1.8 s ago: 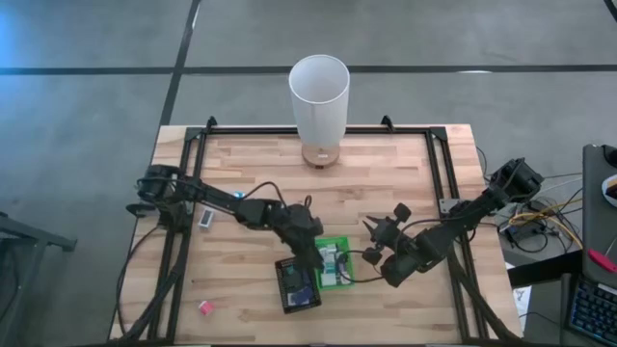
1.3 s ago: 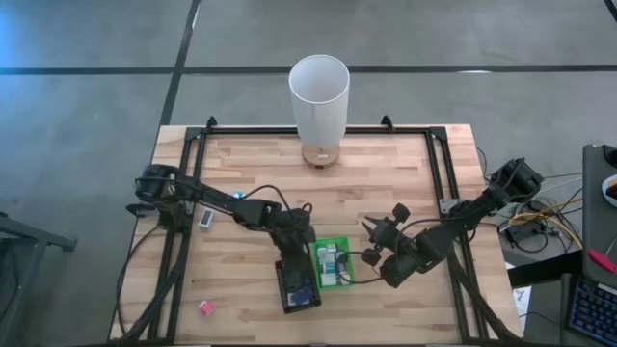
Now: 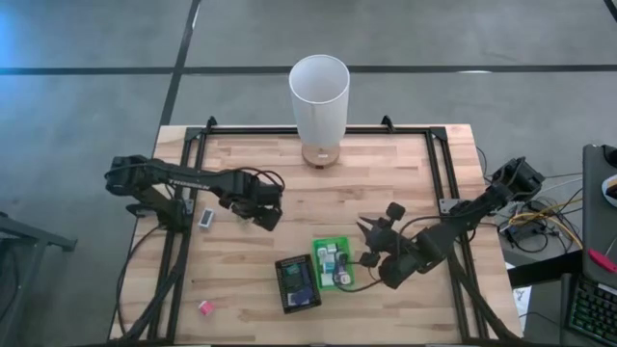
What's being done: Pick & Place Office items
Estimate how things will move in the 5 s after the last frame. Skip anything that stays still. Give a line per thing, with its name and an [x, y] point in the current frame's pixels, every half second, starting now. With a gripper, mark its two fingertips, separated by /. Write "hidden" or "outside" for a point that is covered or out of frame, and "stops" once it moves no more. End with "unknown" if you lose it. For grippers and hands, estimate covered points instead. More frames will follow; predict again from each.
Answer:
light green charger plug: [242, 219] [242, 219] [242, 219] [242, 219] [242, 219] hidden hidden hidden [309, 244] [317, 257] [314, 272]
robot's left gripper: [251, 214]/[260, 219] [241, 212]/[252, 212] [236, 218]/[246, 217] [241, 221]/[251, 219] [241, 220]/[250, 219] [242, 218]/[250, 218] [251, 215]/[258, 215] [292, 226]/[297, 229] [311, 248]/[314, 252] [318, 256]/[321, 262] [316, 281]/[317, 287]
robot's right gripper: [358, 221]/[360, 218] [353, 222]/[354, 219] [351, 224]/[352, 221] [350, 228]/[351, 224] [350, 227]/[351, 224] [350, 227]/[351, 224] [351, 221]/[352, 218] [365, 202]/[368, 200] [375, 226]/[378, 222] [374, 270]/[374, 266] [346, 273]/[346, 269]

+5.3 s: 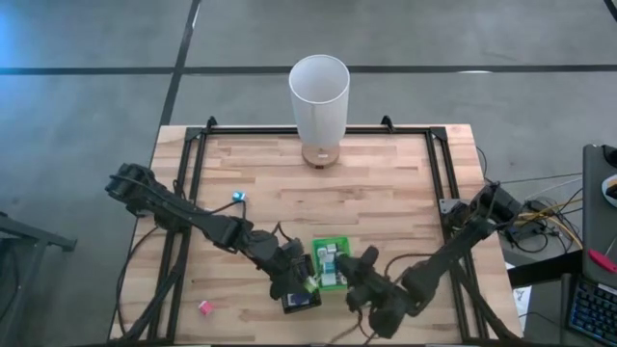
light green charger plug: [310, 283] [307, 284] [307, 284] [307, 284] [305, 287] [303, 289] [302, 291] [304, 289] [303, 295] [301, 301] [303, 302]
robot's left gripper: [310, 291]/[310, 296] [304, 293]/[306, 297] [304, 292]/[305, 297] [304, 292]/[305, 297] [303, 294]/[304, 299] [299, 299]/[300, 304] [299, 299]/[300, 304] [302, 297]/[302, 301] [300, 304]/[298, 309] [297, 308]/[296, 313] [298, 311]/[296, 316]
robot's right gripper: [335, 260]/[335, 257] [327, 280]/[327, 277] [326, 277]/[326, 273] [325, 274]/[326, 270] [321, 298]/[320, 295] [315, 299]/[313, 293] [315, 296]/[310, 279] [313, 297]/[308, 279] [311, 301]/[305, 282] [308, 308]/[301, 288] [308, 308]/[301, 288]

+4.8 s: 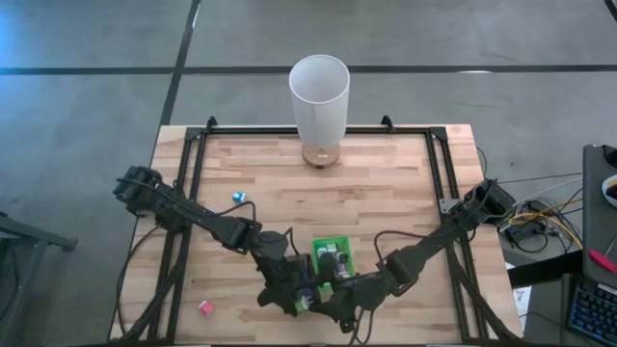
light green charger plug: [302, 304] [304, 300] [305, 299] [306, 298] [307, 296] [307, 291] [307, 286] hidden hidden hidden hidden
robot's left gripper: [298, 311]/[296, 316] [300, 308]/[298, 313] [302, 305]/[300, 310] [302, 304]/[300, 309] [302, 304]/[300, 309] [303, 303]/[301, 309] [298, 295]/[296, 303] [273, 279]/[270, 288] [270, 265]/[272, 276] [270, 259]/[275, 270] [272, 247]/[278, 259]
robot's right gripper: [308, 308]/[301, 288] [309, 310]/[301, 290] [309, 309]/[302, 291] [305, 307]/[299, 293] [304, 302]/[300, 293] [303, 299]/[300, 290] [306, 294]/[303, 286] [313, 276]/[311, 267] [337, 260]/[338, 252] [334, 275]/[335, 259] [325, 274]/[325, 252]

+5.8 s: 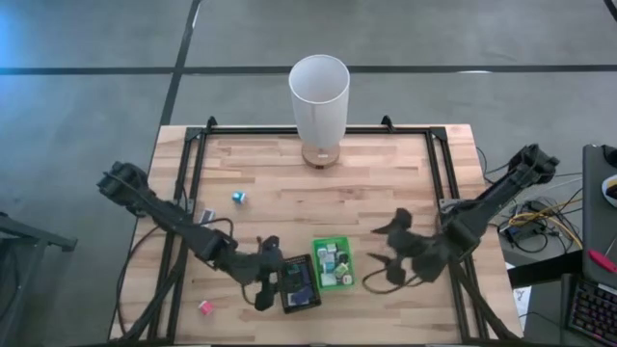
robot's left gripper: [296, 271]/[295, 289] [298, 262]/[298, 281] [244, 202]/[251, 218] [219, 189]/[223, 204] [235, 185]/[234, 201] [240, 188]/[238, 203] [241, 189]/[240, 203] [239, 193]/[238, 207] [240, 189]/[239, 203] [240, 192]/[239, 206] [237, 198]/[237, 206]
robot's right gripper: [366, 253]/[370, 233] [367, 254]/[370, 236] [356, 253]/[361, 234] [341, 246]/[347, 227] stops

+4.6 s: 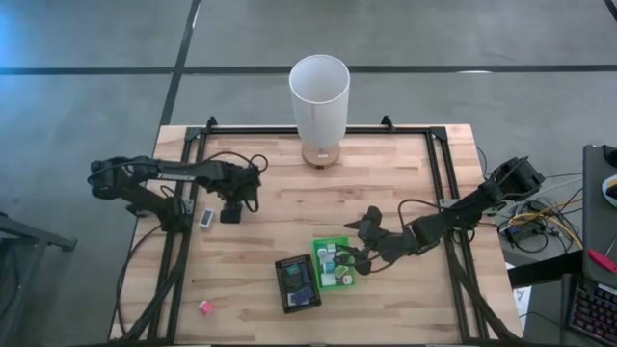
blue charger plug: hidden hidden hidden hidden [286, 239] [286, 242] [285, 245] [283, 248] [283, 250] [285, 253] [287, 254]
robot's left gripper: [239, 194]/[238, 206] [241, 196]/[241, 203] [262, 187]/[262, 196] [270, 213]/[270, 222] [281, 239]/[279, 247] [287, 246]/[286, 254] [282, 249]/[281, 256] [286, 250]/[284, 257] [286, 250]/[284, 258] [287, 253]/[284, 261] [288, 255]/[286, 263]
robot's right gripper: [339, 244]/[344, 227] [339, 244]/[344, 226] [340, 244]/[345, 226] [338, 248]/[341, 229] [324, 251]/[321, 235] [300, 251]/[296, 239] [299, 244]/[297, 232] [295, 254]/[292, 241] [291, 261]/[288, 247] stops

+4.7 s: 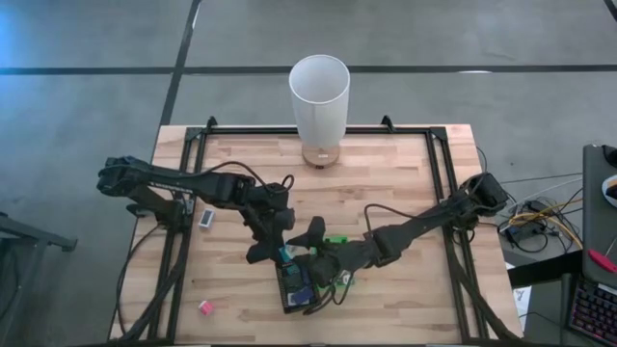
robot's left gripper: [286, 255]/[284, 262] [288, 256]/[286, 263] [288, 255]/[286, 263] [288, 256]/[286, 263] [290, 260]/[288, 266] [288, 250]/[284, 262] [267, 212]/[266, 227] [251, 161]/[260, 173] [260, 180]/[269, 191] stops
robot's right gripper: [290, 256]/[287, 242] [290, 259]/[287, 245] [291, 260]/[287, 247] [291, 262]/[288, 252] [293, 263]/[290, 256] [294, 266]/[291, 258] [302, 259]/[299, 252] [327, 247]/[326, 239] [328, 254]/[329, 245] [336, 263]/[337, 255] [339, 259]/[339, 251]

